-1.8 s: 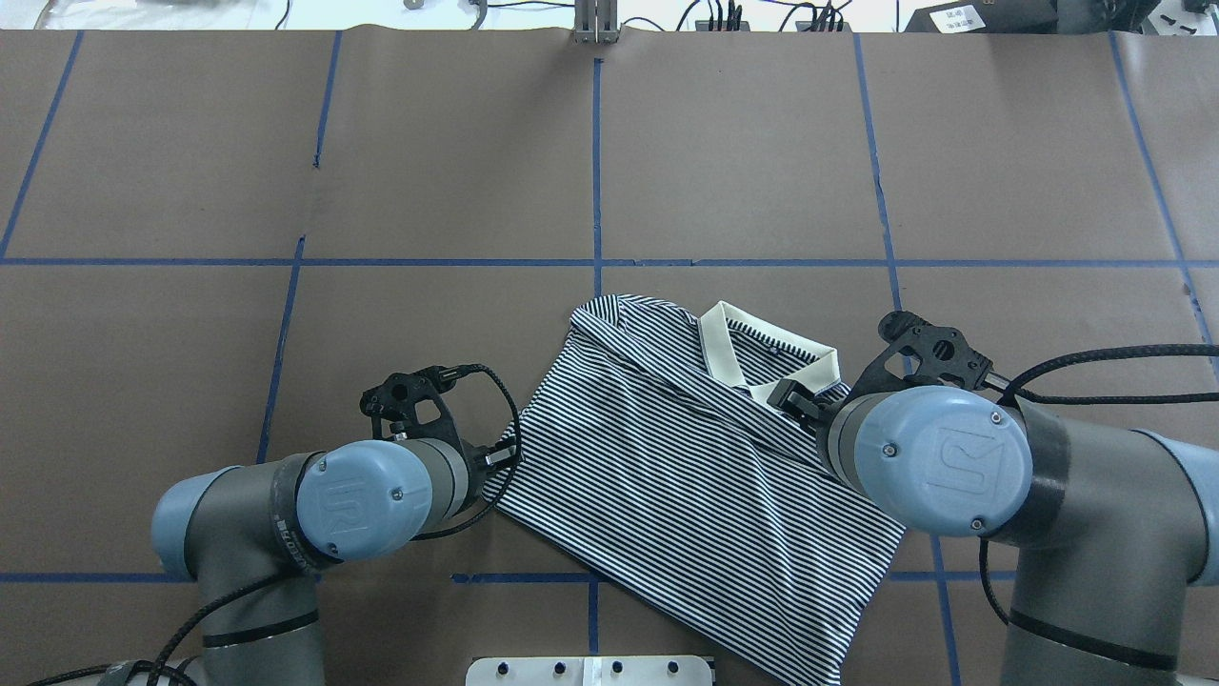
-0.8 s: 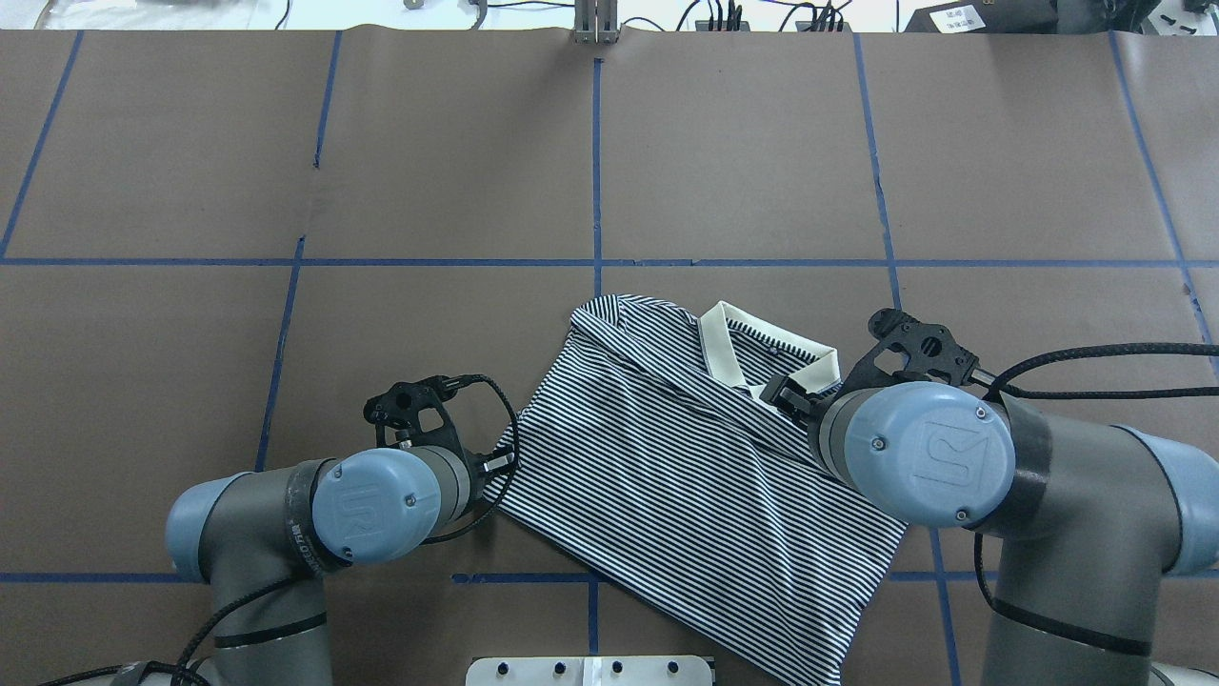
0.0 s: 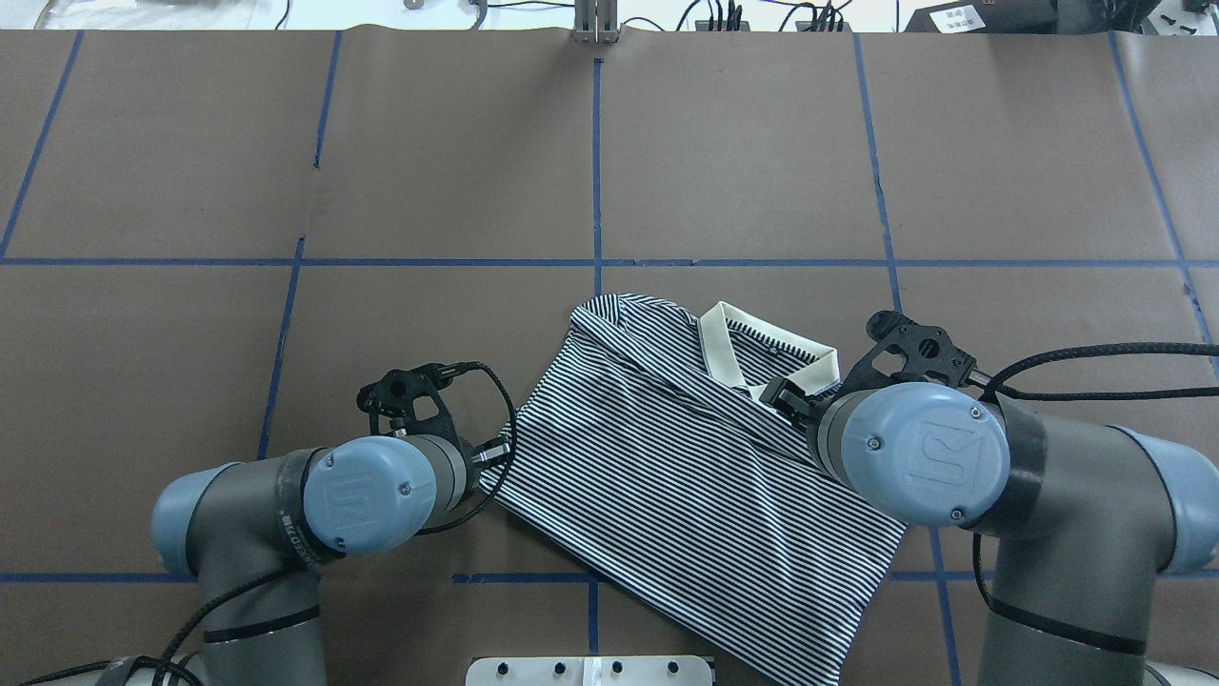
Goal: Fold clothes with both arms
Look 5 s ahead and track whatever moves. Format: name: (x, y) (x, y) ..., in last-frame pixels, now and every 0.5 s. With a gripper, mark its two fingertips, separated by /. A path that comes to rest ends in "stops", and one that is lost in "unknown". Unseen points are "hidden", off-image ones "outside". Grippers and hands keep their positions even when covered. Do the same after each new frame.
striped polo shirt: (705, 475) (665, 459) (623, 415) (580, 368) (543, 328) stops
robot's left gripper: (475, 457)/(475, 457) (435, 382)/(436, 381) (435, 242)/(436, 242) (423, 140)/(429, 138) (405, 163)/(435, 153) (354, 219)/(383, 209) (349, 236)/(379, 227) (353, 243)/(382, 234) (354, 244)/(384, 235) (354, 243)/(384, 234) (341, 249)/(371, 240)
robot's right gripper: (789, 408)/(864, 455) (790, 407)/(864, 454) (792, 404)/(867, 449) (789, 403)/(864, 449) (725, 394)/(797, 435) (632, 423)/(708, 440) (590, 460)/(665, 454) (595, 470)/(667, 457) (620, 469)/(689, 451) (697, 447)/(766, 423) (644, 418)/(714, 397)

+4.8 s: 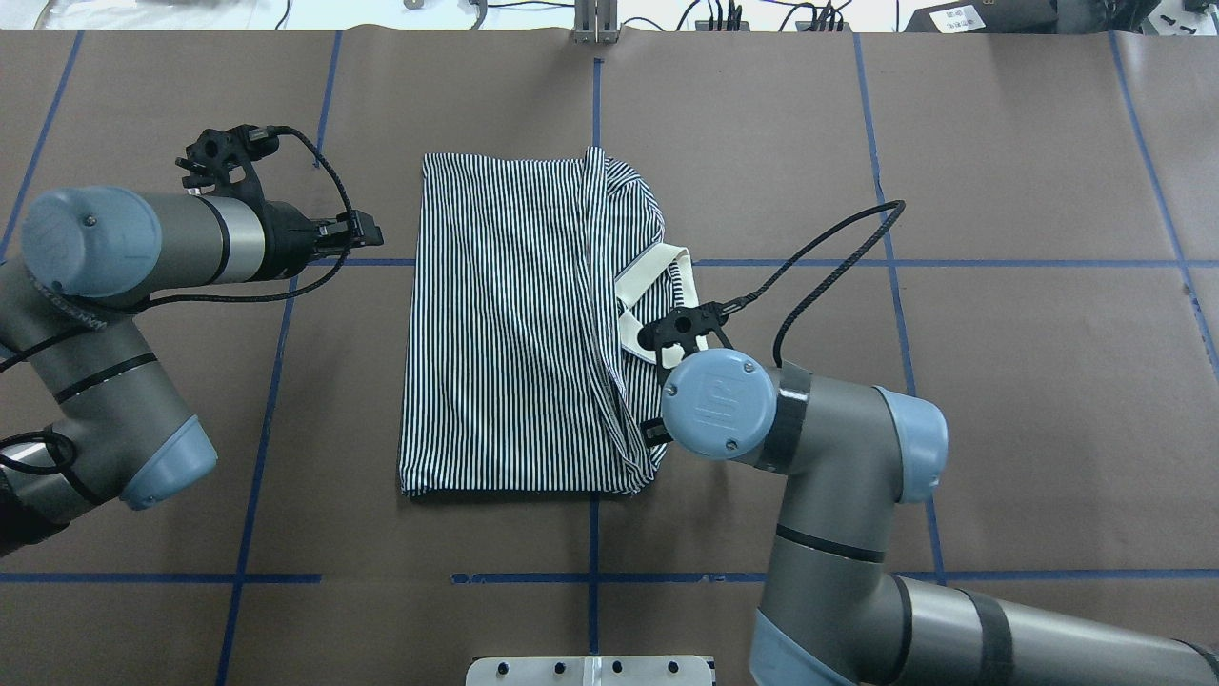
robot's left gripper: (350, 245)/(380, 236) (323, 259)/(353, 250) (321, 260)/(351, 251) (320, 260)/(351, 251) (321, 261)/(351, 252) (322, 261)/(352, 252) (320, 262)/(350, 253) (297, 281)/(328, 272) stops
robot's right gripper: (674, 429)/(744, 406) (610, 411)/(679, 392) (602, 418)/(670, 398) (601, 418)/(669, 399) (617, 410)/(684, 391) (652, 391)/(719, 371) (667, 373)/(735, 353) (598, 360)/(666, 345) (583, 387)/(650, 372) (601, 389)/(667, 372) (628, 367)/(694, 350)

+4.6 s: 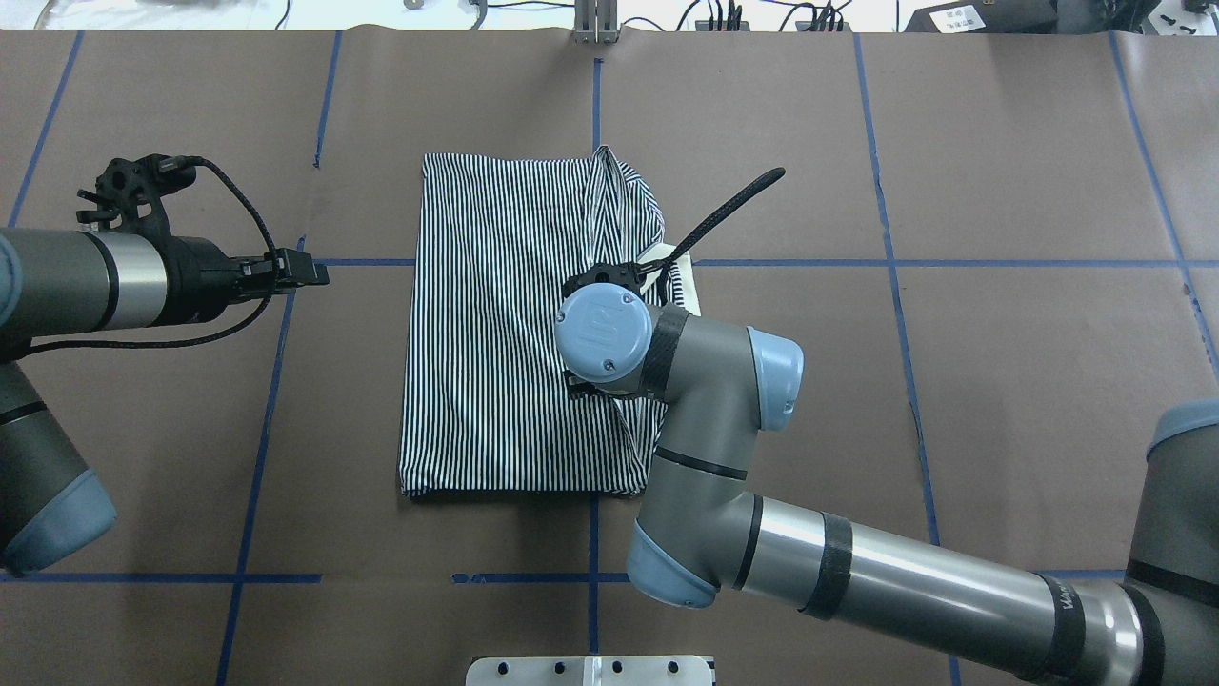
robot's left gripper: (297, 282)/(327, 273) (297, 282)/(327, 273) (298, 281)/(329, 272) (300, 279)/(330, 270) (299, 279)/(329, 271) (299, 279)/(329, 270) (299, 279)/(329, 270) (298, 279)/(329, 271) (306, 279)/(337, 269) (378, 375)/(408, 357) (404, 473)/(436, 455)
robot's right gripper: (604, 387)/(670, 370) (633, 365)/(698, 348) (678, 364)/(744, 343) (634, 389)/(706, 393) (616, 418)/(674, 453) (628, 438)/(668, 471) (633, 450)/(662, 474) (640, 462)/(645, 467) (640, 460)/(641, 461) (658, 461)/(659, 462) (661, 462)/(662, 463)

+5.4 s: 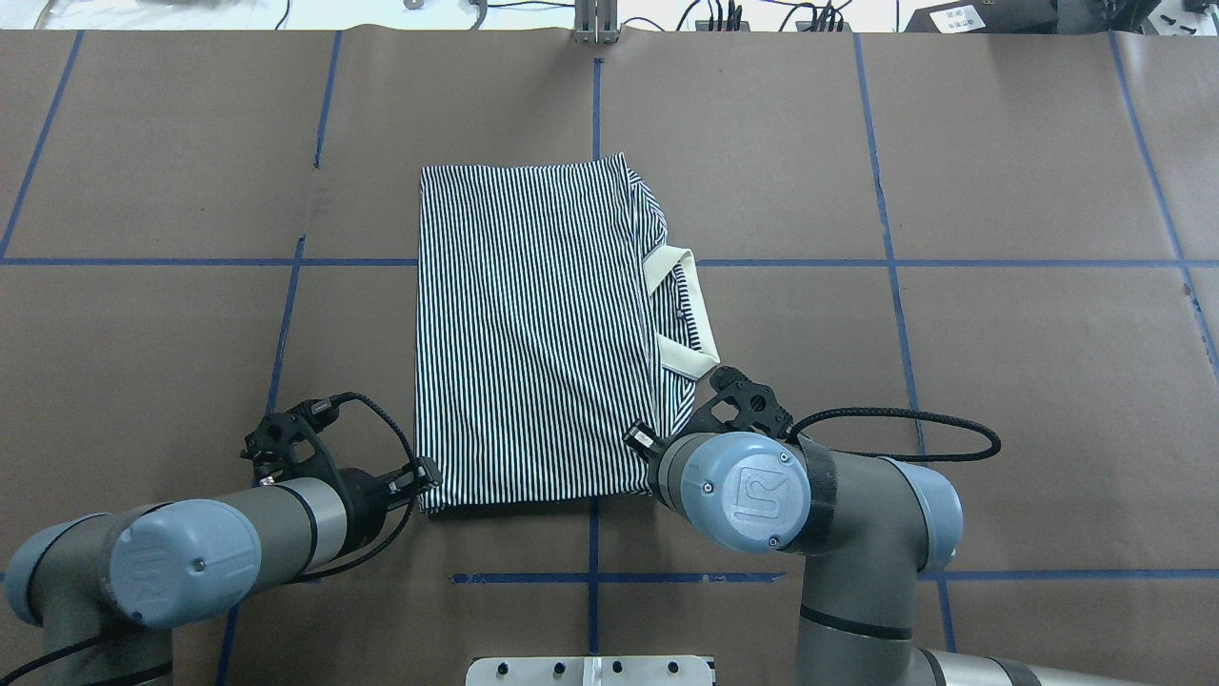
striped polo shirt: (551, 337) (551, 337) (551, 337) (551, 337) (560, 344) (575, 350) (591, 356) (592, 343) (592, 328) stops
robot's left gripper: (411, 497)/(443, 480) (416, 508)/(446, 493) (420, 518)/(445, 505) (432, 513)/(432, 512) (440, 510)/(440, 509) (458, 512)/(458, 512) (455, 430)/(456, 429) (445, 327)/(446, 326) (449, 240)/(458, 237) (438, 170)/(460, 162) (506, 227)/(506, 227)
robot's right gripper: (661, 462)/(662, 464) (659, 461)/(661, 463) (659, 460)/(660, 461) (658, 460)/(660, 461) (670, 463)/(671, 464) (716, 501)/(718, 502) (708, 398)/(710, 400) (691, 292)/(693, 294) (664, 210)/(668, 213) (662, 131)/(699, 160) (643, 163)/(697, 207)

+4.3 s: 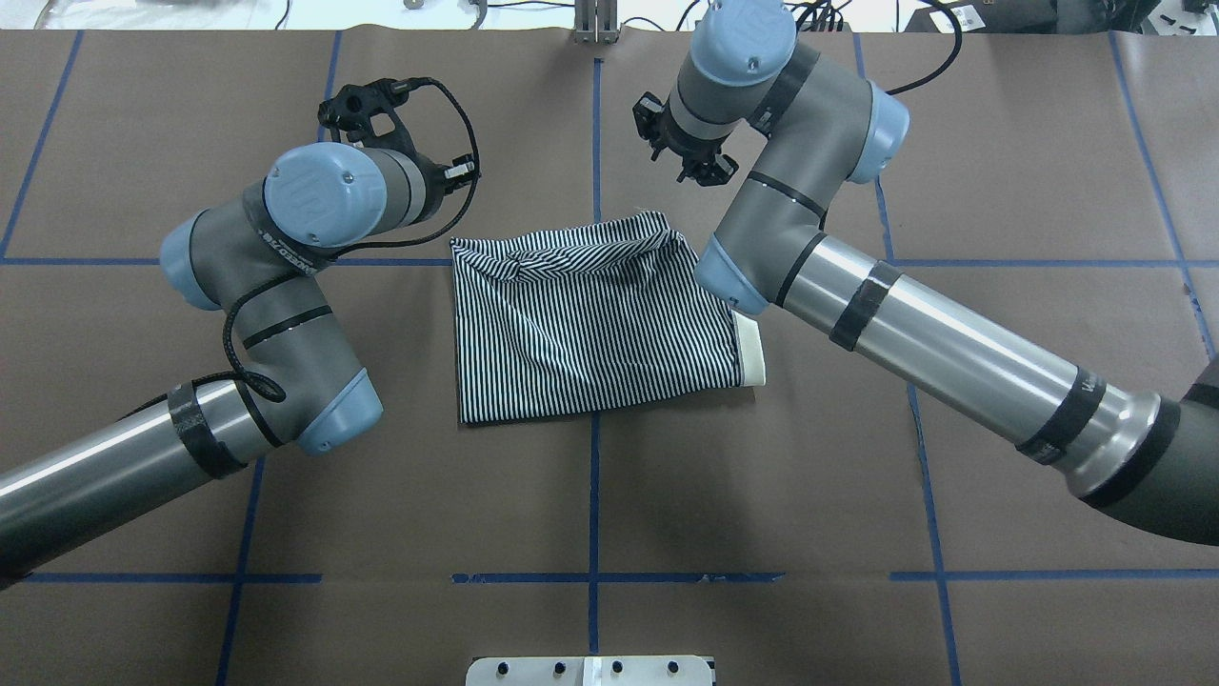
robot's left gripper: (435, 189)/(460, 179) (470, 193)/(477, 190) (535, 272)/(535, 272) (550, 268)/(550, 268) (528, 189)/(529, 189) (474, 152)/(475, 152) (325, 166)/(325, 166) (27, 97)/(27, 97) outside outside outside
robot's right gripper: (661, 158)/(682, 175) (648, 138)/(702, 181) (658, 186)/(711, 230) (660, 203)/(713, 246) (661, 221)/(713, 263) (676, 224)/(729, 265) (810, 194)/(870, 227) (1080, 167)/(1151, 181) outside outside outside

